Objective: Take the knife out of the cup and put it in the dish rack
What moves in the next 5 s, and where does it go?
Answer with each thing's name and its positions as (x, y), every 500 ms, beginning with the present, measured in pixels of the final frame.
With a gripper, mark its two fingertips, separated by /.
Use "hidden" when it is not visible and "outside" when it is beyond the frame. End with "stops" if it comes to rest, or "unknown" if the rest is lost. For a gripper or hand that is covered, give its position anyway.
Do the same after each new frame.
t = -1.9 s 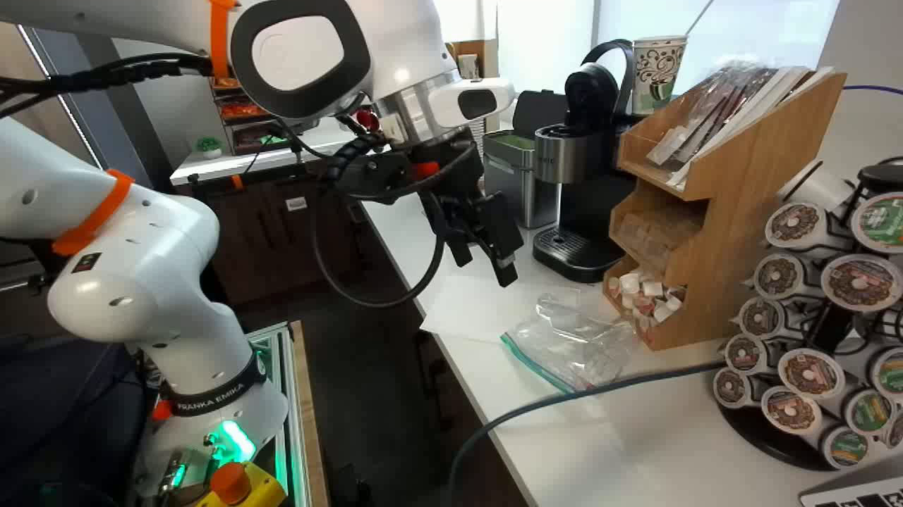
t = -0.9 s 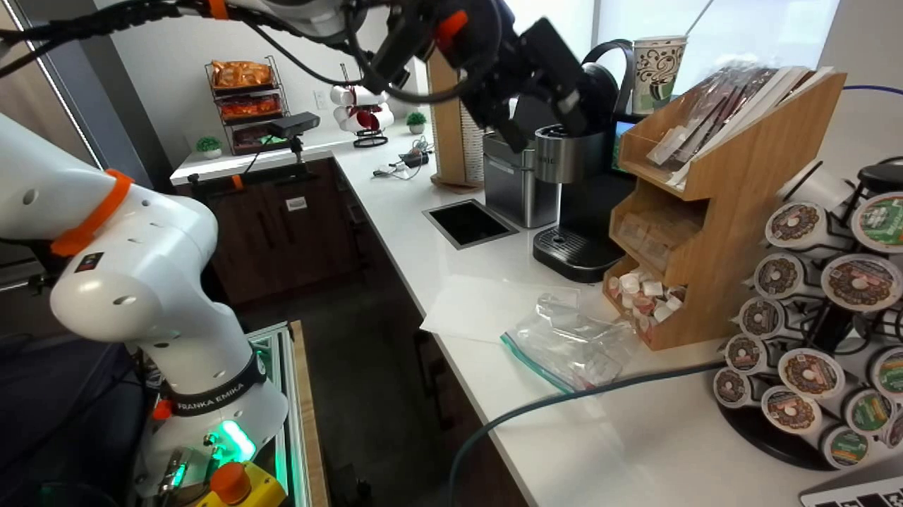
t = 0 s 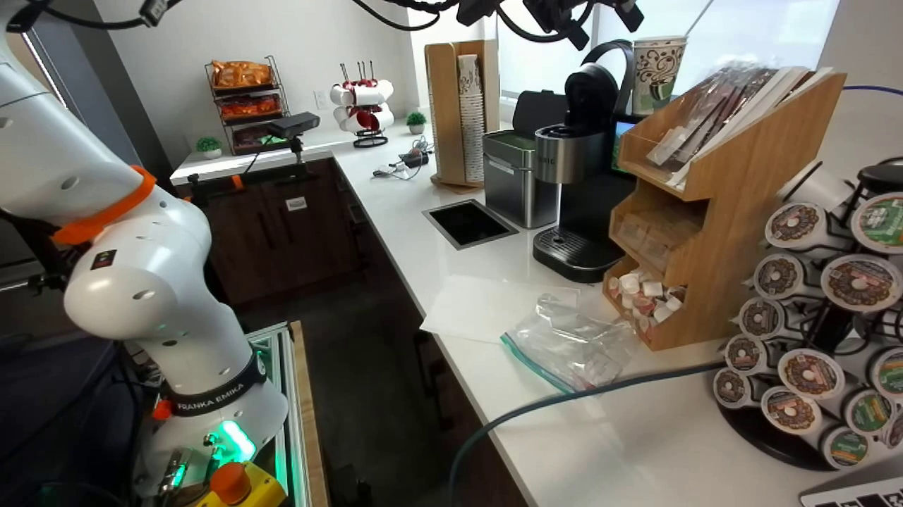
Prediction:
gripper: (638, 25)/(588, 46) (646, 20)/(600, 34) (650, 14)/(620, 12) (671, 6)/outside (684, 3)/outside (693, 12)/(658, 5) (701, 10)/(664, 3) (705, 13)/(672, 5) (696, 17)/(685, 14) (700, 14)/(682, 8) (708, 13)/(672, 2)

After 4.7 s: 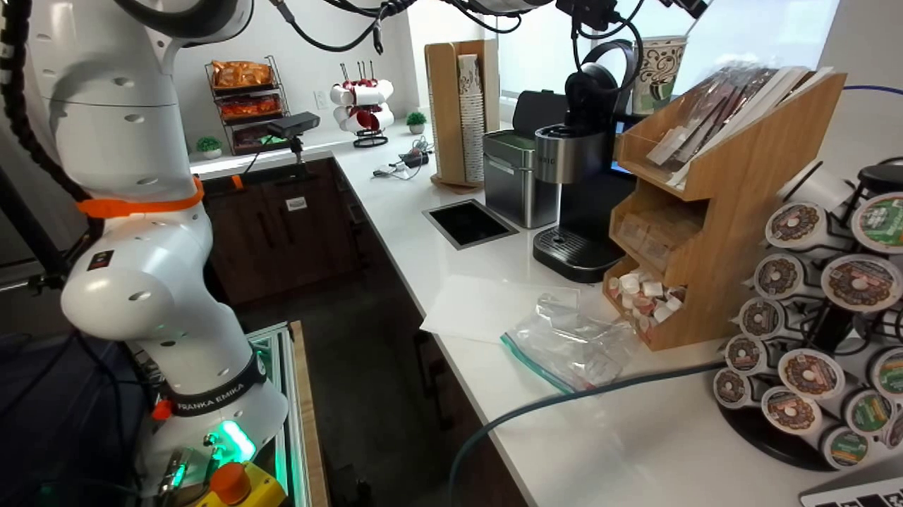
white plastic knife: (681, 44) (681, 44) (681, 44) (679, 42) (674, 40) (669, 34) (668, 21) (668, 9) (669, 1) (670, 0) (645, 0)
gripper: (702, 11)/(675, 2) (712, 16)/(677, 5) (713, 17)/(689, 9) (703, 12)/(700, 11) (698, 6)/(698, 6) outside outside outside outside outside outside

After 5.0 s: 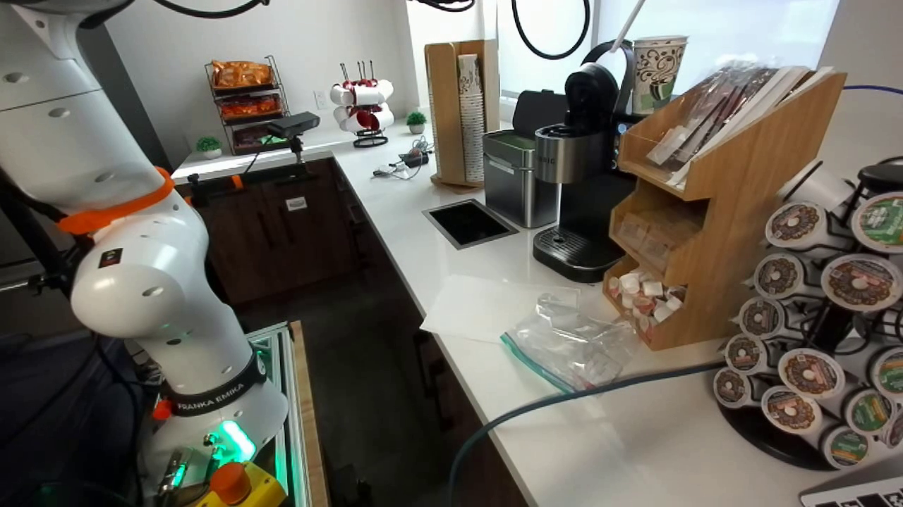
white plastic knife: (645, 0) (642, 2) (640, 6) (634, 15) (637, 25) (653, 31) (663, 36) (674, 41) (687, 49) (705, 60) (717, 69)
gripper: outside outside outside outside outside outside outside outside outside outside (749, 13)/(748, 13)

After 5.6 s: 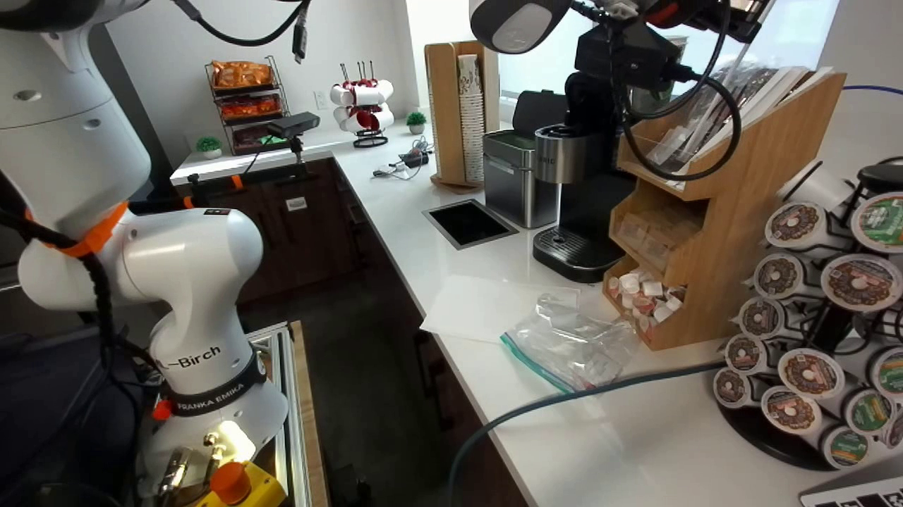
white plastic knife: (728, 70) (732, 71) (727, 81) (722, 88) (722, 99) (722, 109) stops
gripper: (753, 39)/(752, 39) (744, 64)/(743, 63) (738, 74)/(737, 74) (732, 78)/(729, 77) (740, 86)/(708, 79) (747, 86)/(693, 75) (756, 80)/(701, 69) (753, 82)/(699, 74) (752, 81)/(698, 74) (735, 74)/(684, 68) (721, 61)/(671, 58)

